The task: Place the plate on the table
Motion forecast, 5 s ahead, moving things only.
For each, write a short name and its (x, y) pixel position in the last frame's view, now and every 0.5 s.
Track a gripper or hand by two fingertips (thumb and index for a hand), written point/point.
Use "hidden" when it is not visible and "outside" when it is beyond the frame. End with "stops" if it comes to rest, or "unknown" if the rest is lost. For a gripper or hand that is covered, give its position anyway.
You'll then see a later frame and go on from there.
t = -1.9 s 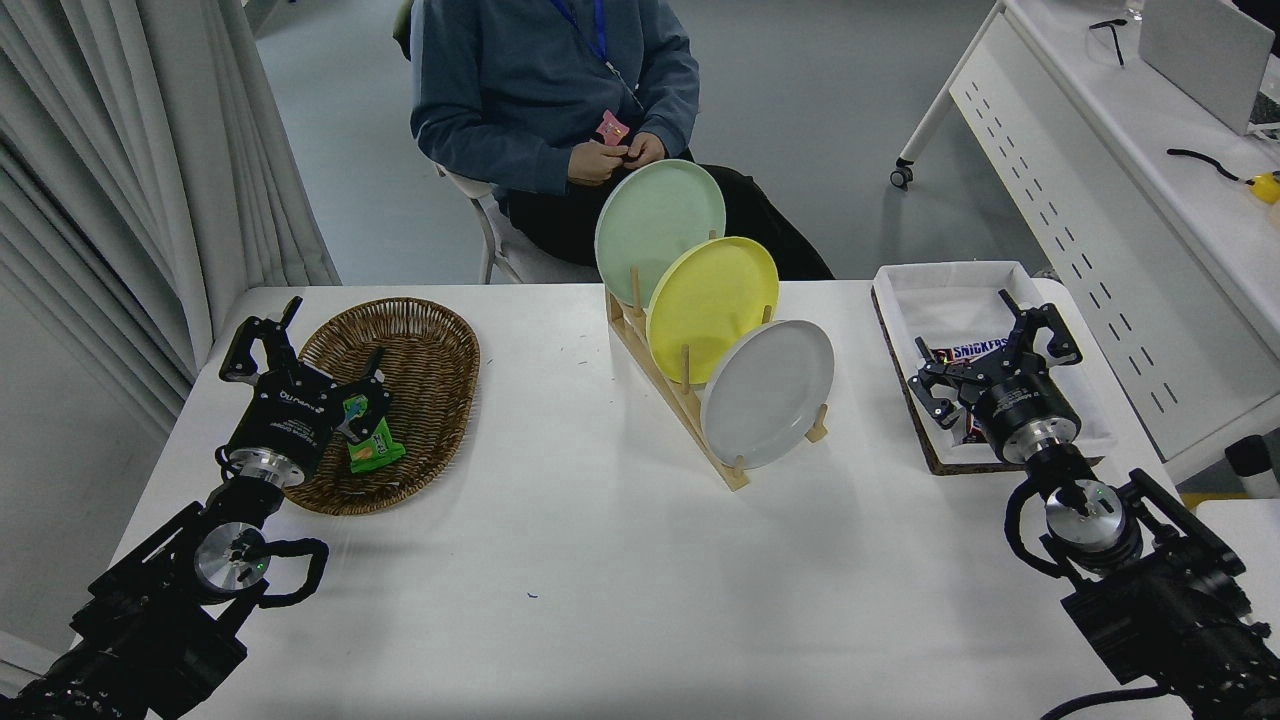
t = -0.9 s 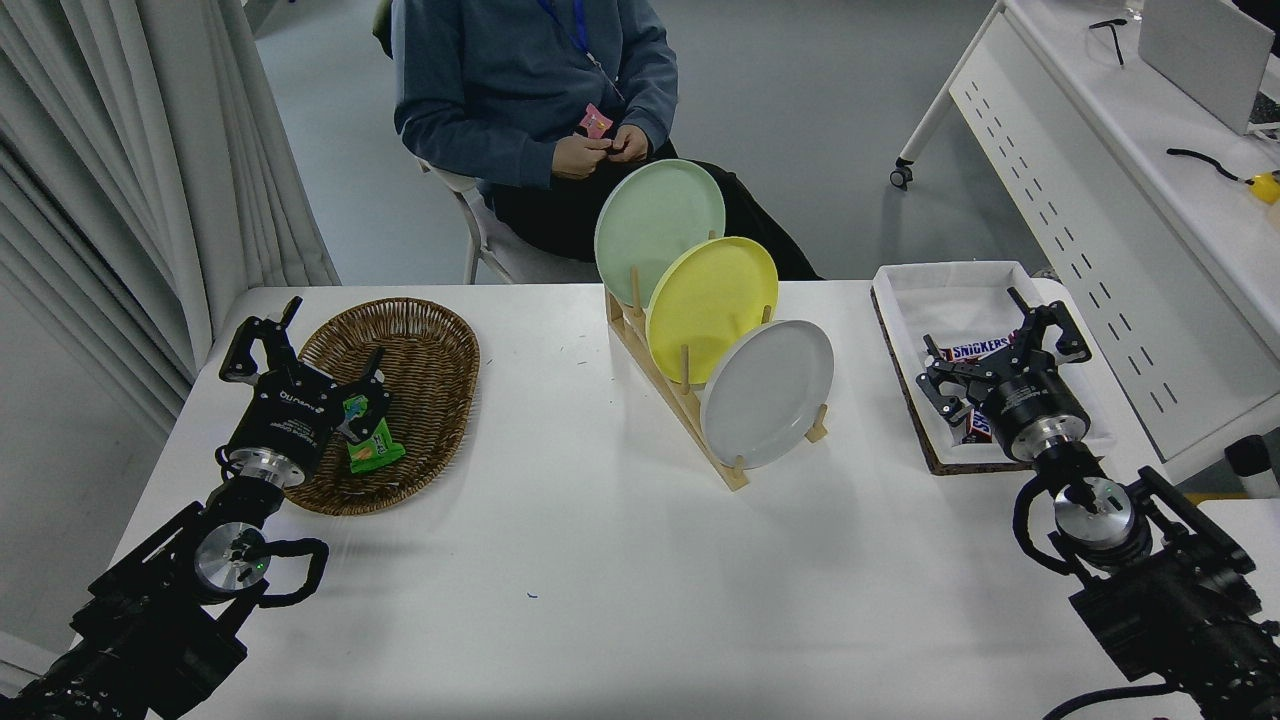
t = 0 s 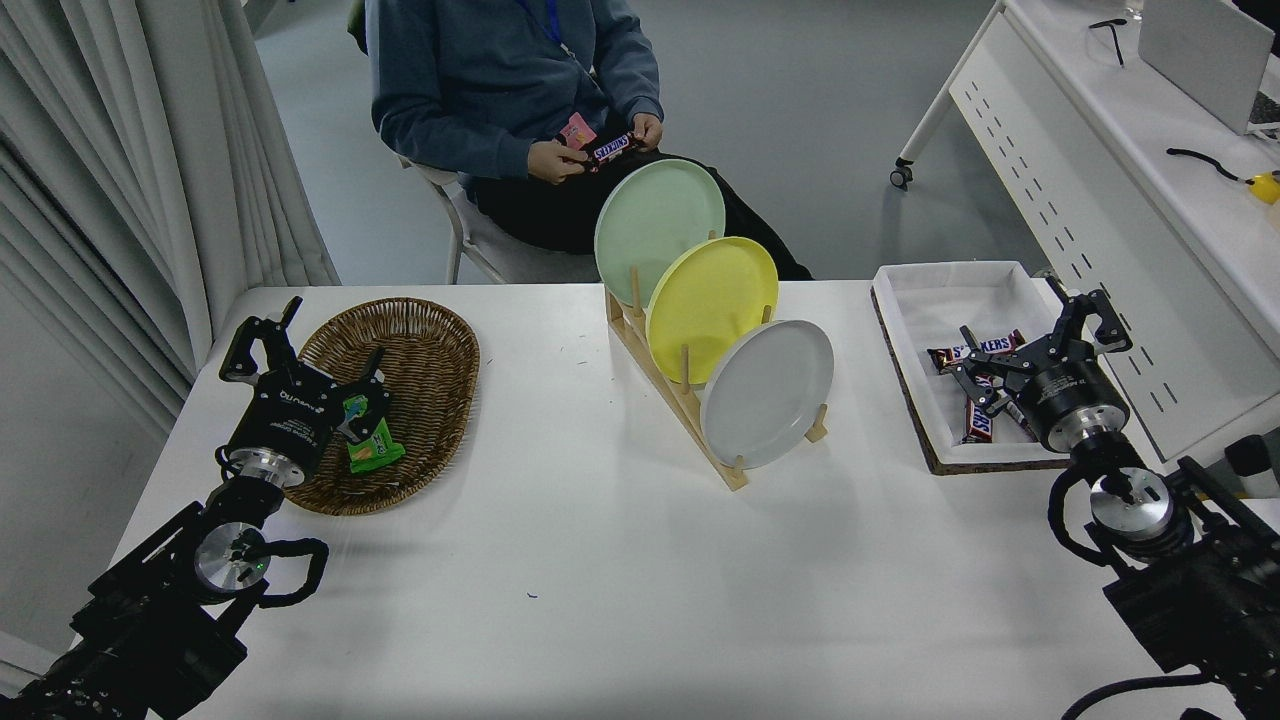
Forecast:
pink snack packet: (576, 132) (586, 140) (615, 155) (626, 168) (616, 176) hidden hidden hidden hidden hidden hidden
Snickers bar: (610, 150) (632, 148) (646, 162) hidden hidden hidden hidden hidden hidden hidden hidden
left hand: (588, 156)/(582, 168) (598, 162)/(596, 174) (621, 174)/(615, 188) (618, 184)/(618, 197) (623, 178)/(622, 191) (647, 164)/(640, 179) (642, 170)/(638, 184) (643, 168)/(638, 183) (646, 162)/(640, 179) (640, 170)/(638, 184) (640, 172)/(638, 186)
right hand: (638, 134)/(640, 146) (654, 132)/(656, 146) (672, 153)/(679, 163) (690, 163)/(698, 174) (687, 160)/(696, 172) (676, 162)/(686, 174) outside outside outside outside outside
robot's right gripper: (1058, 285)/(977, 328) (1058, 273)/(986, 326) (1010, 240)/(971, 315) (934, 265)/(921, 346) (911, 242)/(896, 327) (865, 255)/(851, 339) (817, 256)/(819, 338) (769, 265)/(786, 344) (750, 269)/(767, 348) (761, 289)/(774, 369) (763, 285)/(770, 345)

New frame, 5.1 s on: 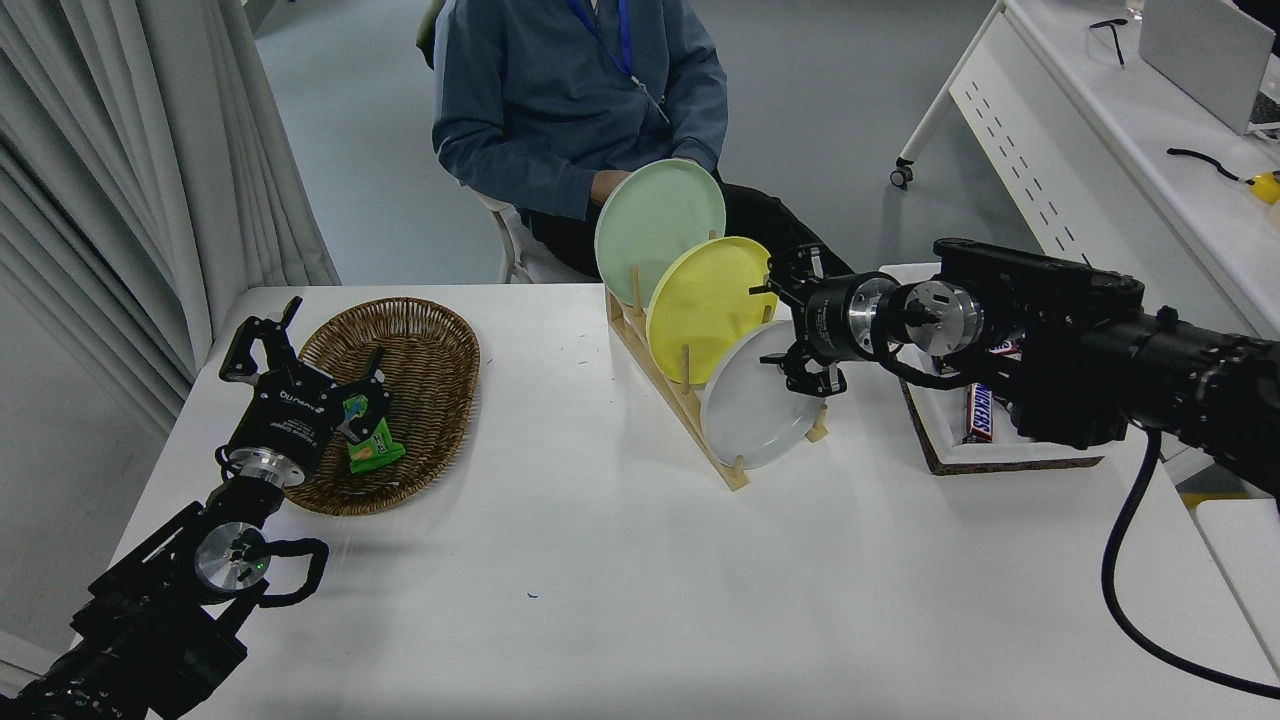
grey plate: (768, 392) (768, 392) (768, 392) (768, 392) (768, 392) (768, 392) (768, 392) (770, 387) (777, 374) (782, 309) (784, 209)
robot's right gripper: (763, 286)/(769, 343) (760, 298)/(766, 340) (754, 298)/(761, 332) (761, 292)/(767, 321) (764, 296)/(768, 320) (765, 300)/(769, 316) (768, 311)/(769, 319) (769, 318)/(770, 322) (775, 299)/(776, 302) (788, 204)/(788, 204) (806, 108)/(806, 108)

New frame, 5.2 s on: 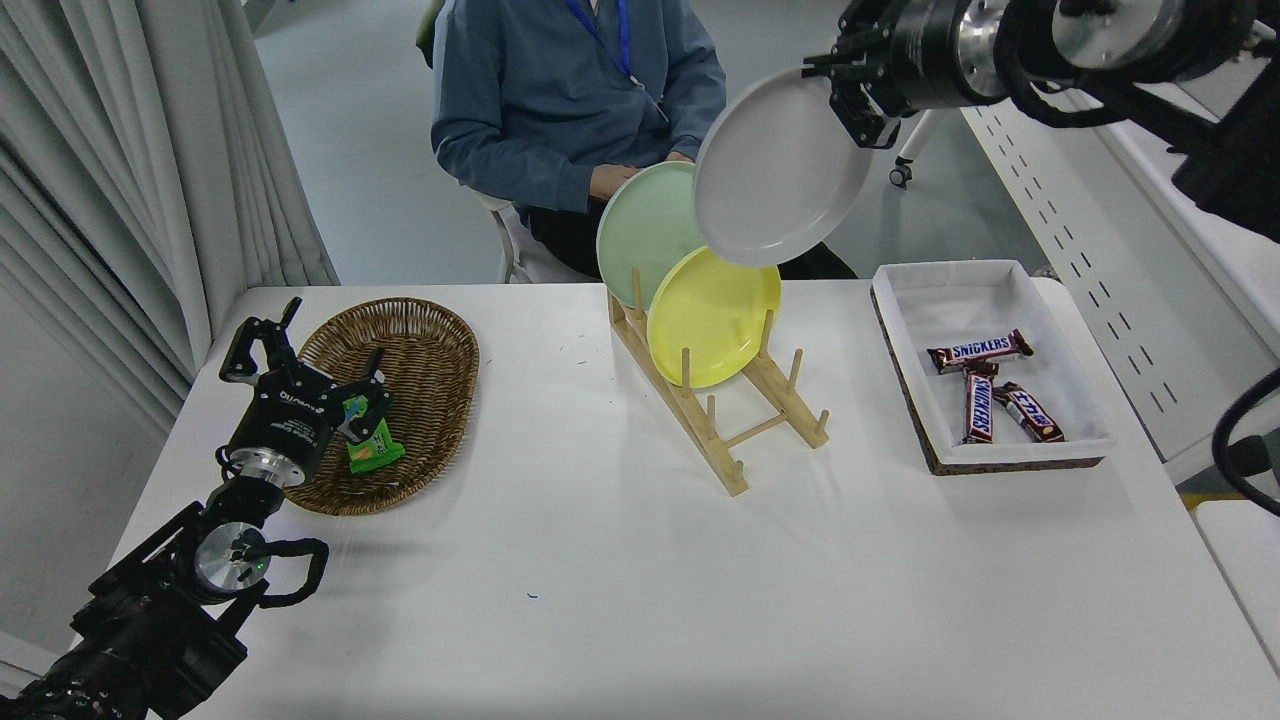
grey plate: (784, 168) (725, 212) (668, 388) (632, 518) (626, 562) (632, 584) (626, 578) (624, 584) (624, 592) (628, 591) (638, 595)
robot's right gripper: (820, 63)/(820, 63) (778, 112)/(778, 112) (701, 302)/(701, 302) (677, 459)/(677, 459) (676, 497)/(676, 497) (700, 527)/(700, 527) (696, 526)/(696, 526) (694, 530)/(694, 530) (695, 541)/(695, 541) (697, 542)/(697, 542) (711, 541)/(711, 541)

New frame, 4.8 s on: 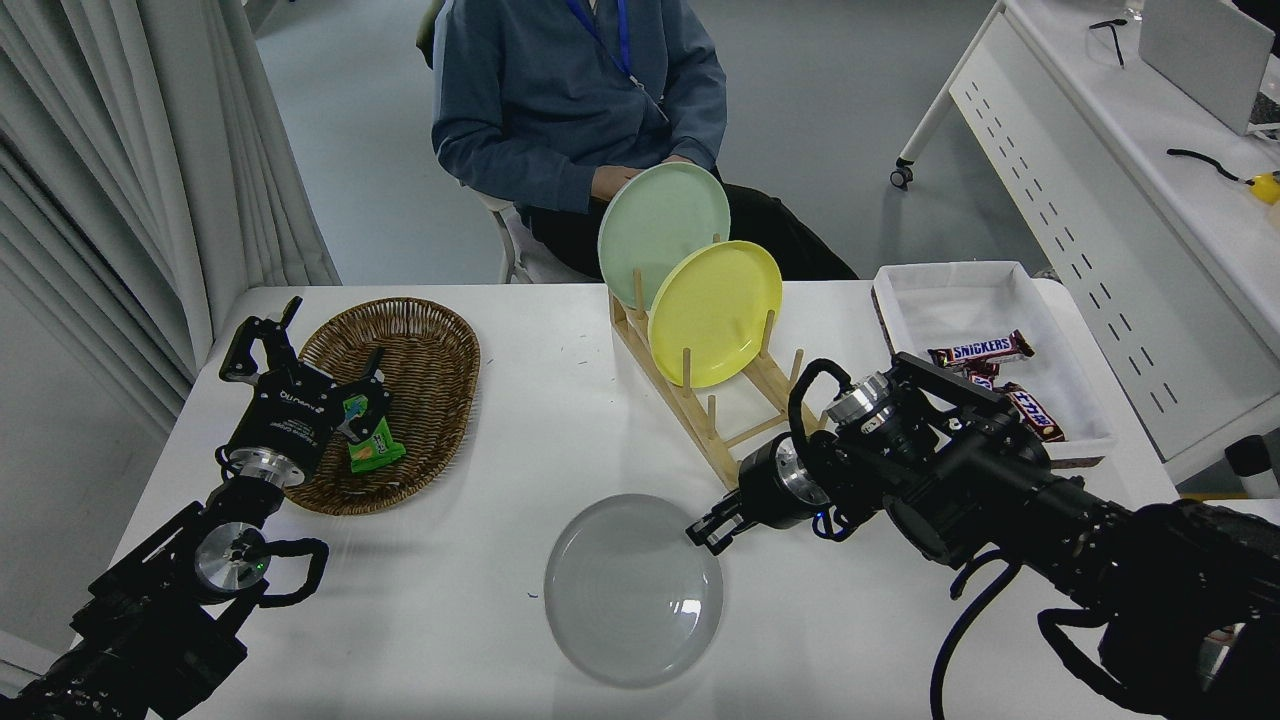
robot's right gripper: (705, 541)/(705, 541) (741, 513)/(692, 555) (735, 501)/(687, 547) (691, 445)/(656, 507) (618, 397)/(608, 480) (618, 312)/(605, 398) (692, 227)/(662, 308) (821, 204)/(777, 278) (917, 251)/(860, 313) (982, 297)/(915, 352) (1011, 317)/(943, 370)

